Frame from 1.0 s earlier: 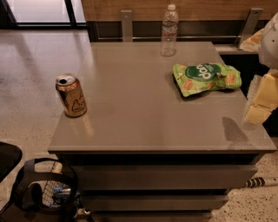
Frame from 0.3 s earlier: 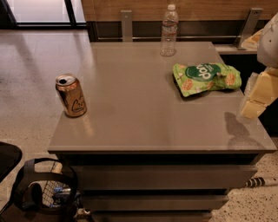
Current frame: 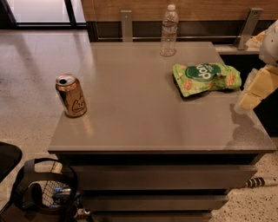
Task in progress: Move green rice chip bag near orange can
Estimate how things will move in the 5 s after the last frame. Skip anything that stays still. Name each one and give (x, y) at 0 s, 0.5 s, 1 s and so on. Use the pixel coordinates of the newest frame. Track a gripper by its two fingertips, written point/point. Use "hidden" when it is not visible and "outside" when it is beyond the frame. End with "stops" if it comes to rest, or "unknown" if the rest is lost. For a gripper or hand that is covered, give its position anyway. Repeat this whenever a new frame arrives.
green rice chip bag: (205, 78) (205, 78) (205, 78) (205, 78) (205, 78) (203, 76) (202, 75) (201, 74) (201, 75) (208, 74) (216, 74)
robot gripper: (238, 110)/(246, 43) (235, 98)/(247, 43) (230, 92)/(243, 45) (221, 94)/(235, 53) (213, 93)/(227, 56) (208, 88)/(219, 62) (206, 85)/(213, 66) (205, 83)/(212, 68) (205, 83)/(212, 68) (215, 82)/(222, 65) (224, 80)/(232, 62)

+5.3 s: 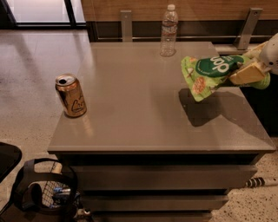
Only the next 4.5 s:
green rice chip bag: (221, 74) (202, 80) (183, 85) (164, 93) (146, 100) (132, 103) (128, 104) (126, 104) (123, 121) (121, 137)
robot gripper: (231, 79)/(238, 60) (213, 86)/(220, 65) (195, 92)/(202, 70) (178, 99)/(184, 76) (161, 104)/(166, 80) (148, 108)/(153, 83) (145, 108)/(150, 83) (142, 108)/(147, 83) (141, 118)/(154, 71) (140, 128)/(161, 60)

